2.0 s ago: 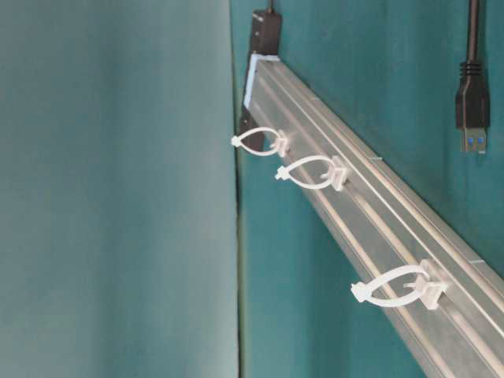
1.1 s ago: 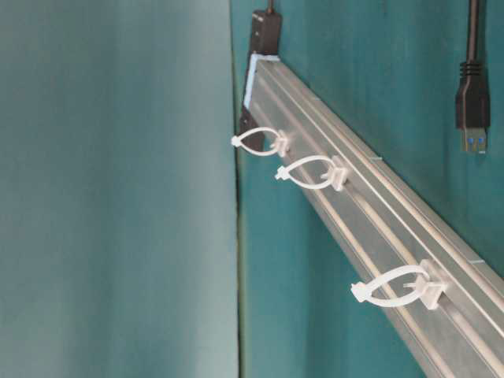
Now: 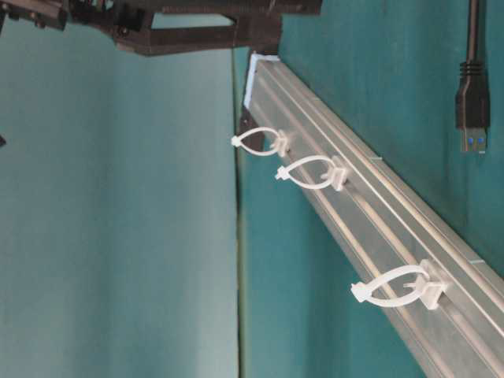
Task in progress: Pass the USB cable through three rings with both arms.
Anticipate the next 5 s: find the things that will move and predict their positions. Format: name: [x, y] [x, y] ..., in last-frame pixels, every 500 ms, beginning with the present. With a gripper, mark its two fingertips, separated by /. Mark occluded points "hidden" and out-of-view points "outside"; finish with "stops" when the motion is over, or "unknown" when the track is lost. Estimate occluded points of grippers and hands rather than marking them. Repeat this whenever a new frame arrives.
black USB cable: [472, 91] [472, 91] [472, 91] [472, 91] [472, 91] [472, 91] [475, 89] [446, 86] [293, 75] [140, 64] [83, 48]
right gripper: [320, 4]/[279, 33] [427, 31]/[372, 58] [502, 4]/[443, 30] [502, 8]/[449, 33] [502, 24]/[452, 47] [499, 41]/[463, 53] [495, 40]/[477, 47] [466, 38]/[450, 44] [312, 36]/[301, 42] [157, 35]/[152, 39] [96, 25]/[93, 29]

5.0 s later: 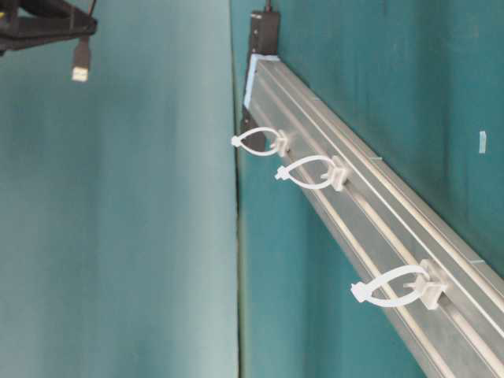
black USB cable: [83, 47] [148, 55] [192, 66] [216, 75] [233, 77] [242, 86] [254, 95] [259, 96] stops
right gripper: [96, 24]/[93, 29] [156, 46]/[153, 52] [200, 70]/[196, 78] [226, 88]/[222, 95] [245, 97]/[242, 105] [256, 113]/[252, 121] [264, 125]/[259, 134] [268, 126]/[261, 135] stops
left gripper: outside outside outside outside outside outside outside outside [138, 280]/[148, 296] [213, 211]/[213, 237] [246, 162]/[244, 188]

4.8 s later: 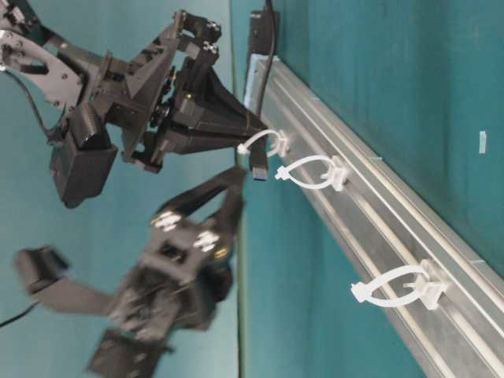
black USB cable: [261, 98] [261, 98] [262, 97] [263, 94] [264, 94] [265, 96] [266, 101] [266, 106] [265, 112] stops
right gripper: [267, 129]/[261, 138] [267, 131]/[261, 139] [268, 130]/[261, 139] [269, 125]/[262, 135] [269, 123]/[255, 139] [268, 120]/[247, 143] [262, 117]/[235, 146] [262, 125]/[230, 156] [267, 146]/[235, 174] [272, 161]/[241, 184] [272, 157]/[250, 175]
left gripper: [240, 169]/[239, 197] [254, 152]/[253, 175] [265, 147]/[262, 163] [272, 150]/[266, 158] [273, 149]/[267, 158] [275, 154]/[269, 162] [282, 176]/[275, 183] [280, 192]/[273, 199] [268, 202]/[262, 209] [255, 211]/[251, 220] [241, 220]/[245, 236]

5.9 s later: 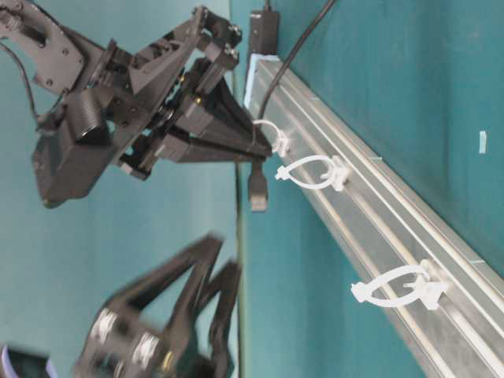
black USB cable: [262, 112] [266, 96] [272, 88] [272, 89] [272, 90] [271, 89] [269, 87] [270, 92] [272, 103] [273, 113] [272, 117]
right gripper: [272, 151]/[265, 159] [279, 135]/[272, 144] [305, 128]/[299, 138] [310, 136]/[303, 145] [313, 142]/[306, 150] [311, 139]/[304, 147] [306, 130]/[299, 140] [309, 136]/[301, 146] [311, 147]/[304, 156] [314, 157]/[306, 166] [316, 160]/[308, 170]
left gripper: [216, 236]/[235, 263] [167, 347]/[201, 359] [148, 369]/[185, 376] [143, 370]/[181, 376] [139, 371]/[178, 376] [139, 371]/[178, 376] [139, 371]/[178, 376] [139, 371]/[178, 376] [139, 371]/[178, 376] [141, 370]/[179, 376] [164, 355]/[200, 360]

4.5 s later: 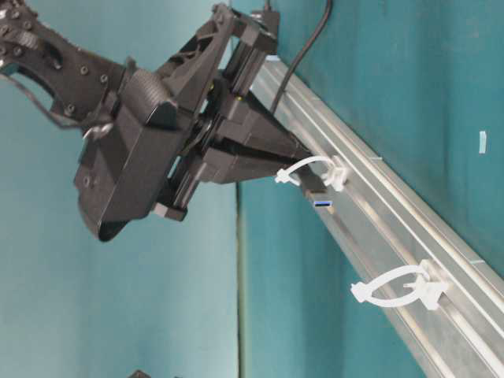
black USB cable: [273, 113] [272, 117] [271, 120] [270, 121] [270, 122] [271, 124] [271, 126] [270, 131] [270, 135] [272, 149] [277, 171]
right gripper: [313, 157]/[306, 166] [316, 160]/[308, 170] [316, 163]/[308, 173] [312, 164]/[304, 173] [312, 164]/[304, 173] [312, 164]/[304, 173] [313, 164]/[304, 173] [308, 152]/[286, 174] [304, 140]/[268, 174] [293, 142]/[248, 183] [278, 166]/[229, 206]
left gripper: [139, 371]/[178, 376] [163, 356]/[199, 361] [197, 325]/[228, 331] [270, 229]/[287, 248] [298, 183]/[308, 197] [311, 187]/[312, 198] [323, 190]/[317, 199] [324, 195]/[318, 204] [325, 199]/[320, 209] [324, 214]/[323, 224] [316, 238]/[322, 249]

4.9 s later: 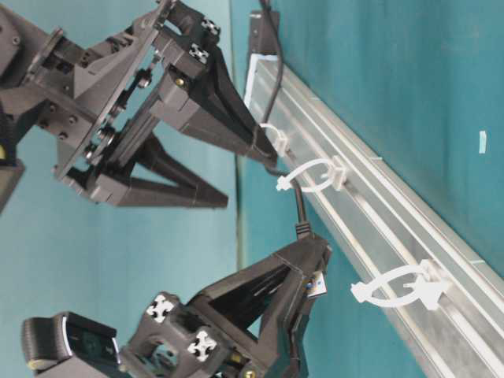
black USB cable: [277, 172] [277, 164] [281, 164] [282, 165] [289, 167] [296, 168] [304, 176] [314, 188] [323, 200] [327, 212] [331, 220]
right gripper: [276, 161]/[228, 202] [287, 186]/[236, 223] [320, 193]/[288, 219] [315, 207]/[305, 216] [330, 206]/[321, 215] [345, 205]/[336, 215] [358, 214]/[349, 225] [370, 231]/[360, 243] [381, 248]/[371, 260] [390, 260]/[379, 272] [396, 268]/[385, 280]
left gripper: [320, 238]/[326, 249] [298, 237]/[305, 247] [301, 239]/[309, 250] [306, 243]/[313, 254] outside outside outside outside outside outside [309, 373]/[351, 376]

